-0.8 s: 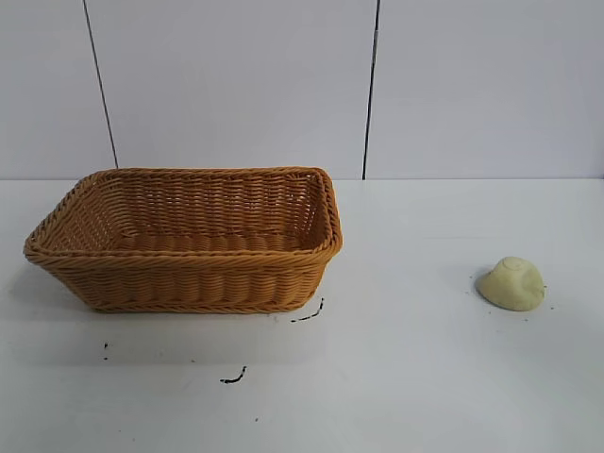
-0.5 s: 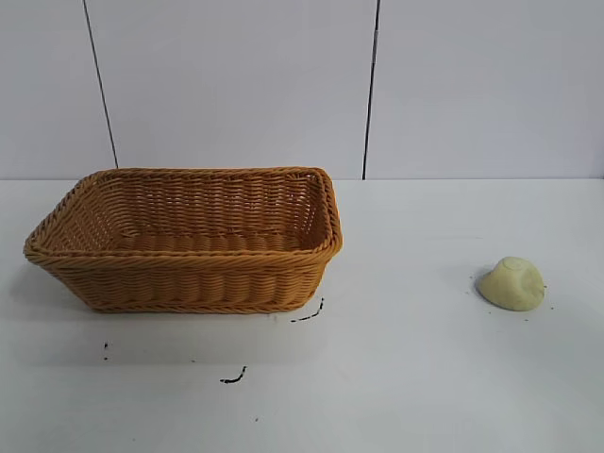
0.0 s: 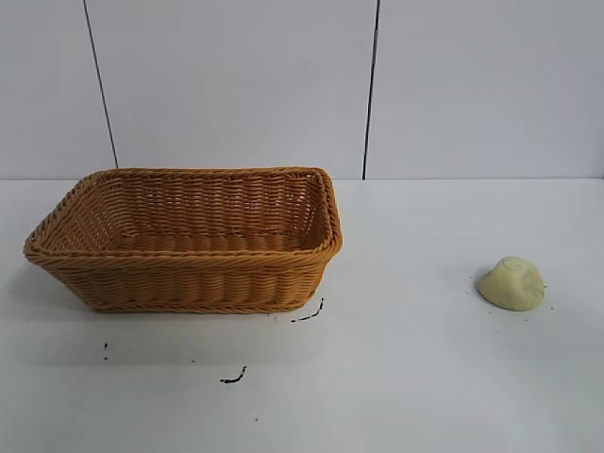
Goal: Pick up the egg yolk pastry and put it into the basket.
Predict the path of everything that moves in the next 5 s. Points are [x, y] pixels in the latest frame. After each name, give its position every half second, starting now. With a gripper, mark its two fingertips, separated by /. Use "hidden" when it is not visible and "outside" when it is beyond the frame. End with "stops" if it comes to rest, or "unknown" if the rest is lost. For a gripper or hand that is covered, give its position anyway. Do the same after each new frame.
pale yellow egg yolk pastry: [512, 284] [512, 284] [512, 284] [512, 284] [512, 284] [512, 284] [512, 284] [515, 279] [519, 159] [469, 106] [333, 150]
black robot gripper: outside outside [571, 122]/[602, 122] [530, 175]/[597, 175] [491, 242]/[582, 242] [482, 274]/[570, 273] [480, 285]/[560, 284] [506, 283]/[542, 275] [513, 164]/[542, 153] [463, 111]/[491, 99] [327, 156]/[352, 145]

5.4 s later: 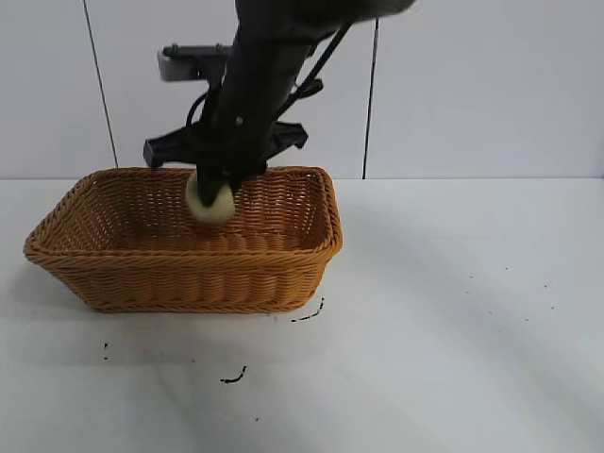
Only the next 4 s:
pale yellow egg yolk pastry: [210, 197] [211, 227] [211, 241] stops
black robot gripper: [206, 206]/[226, 195] [187, 215]/[240, 202] [196, 173]/[266, 159] [281, 111]/[350, 103] [405, 101]/[476, 98] [517, 91]/[585, 91] [588, 66]/[602, 66] outside outside

